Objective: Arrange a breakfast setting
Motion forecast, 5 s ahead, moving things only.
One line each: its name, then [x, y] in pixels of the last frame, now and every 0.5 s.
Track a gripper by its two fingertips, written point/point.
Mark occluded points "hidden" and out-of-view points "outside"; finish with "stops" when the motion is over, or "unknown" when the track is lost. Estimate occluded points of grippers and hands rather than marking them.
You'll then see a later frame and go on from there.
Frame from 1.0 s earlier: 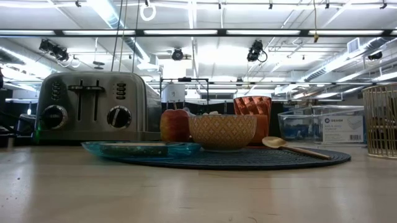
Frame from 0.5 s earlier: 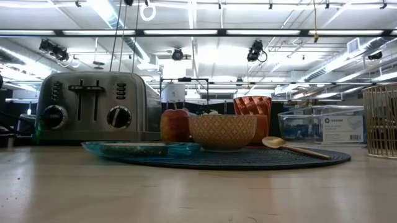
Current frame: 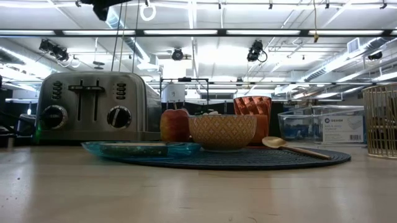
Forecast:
robot's left gripper: outside [110, 3]/[109, 2] [101, 22]/[100, 22] [93, 29]/[92, 28] [87, 31]/[86, 31] [89, 40]/[88, 40] [86, 43]/[85, 43] stops
robot's right gripper: outside outside outside outside outside [314, 12]/[313, 13] [313, 35]/[312, 36] [314, 50]/[313, 50] stops

